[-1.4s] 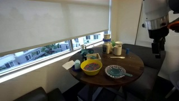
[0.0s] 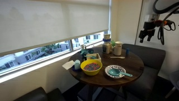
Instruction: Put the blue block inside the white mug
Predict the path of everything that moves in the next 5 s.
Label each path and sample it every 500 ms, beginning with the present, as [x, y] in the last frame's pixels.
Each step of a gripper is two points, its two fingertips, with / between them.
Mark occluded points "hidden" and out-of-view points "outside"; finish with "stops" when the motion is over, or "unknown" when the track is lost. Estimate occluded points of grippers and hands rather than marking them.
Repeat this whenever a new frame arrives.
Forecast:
blue cylindrical block: [127, 51] [127, 51] [127, 51] [127, 51] [127, 51] [127, 51] [127, 51] [127, 51] [127, 51] [126, 45] [123, 42]
gripper: [148, 41]/[141, 43] [146, 41]/[139, 42] [145, 41]/[142, 43] [138, 41]/[135, 44] [135, 45]/[131, 47] [132, 45]/[128, 47] [131, 47]/[128, 49] [129, 50]/[126, 51] [128, 51]/[127, 52] [127, 45]/[126, 46] [124, 40]/[123, 40]

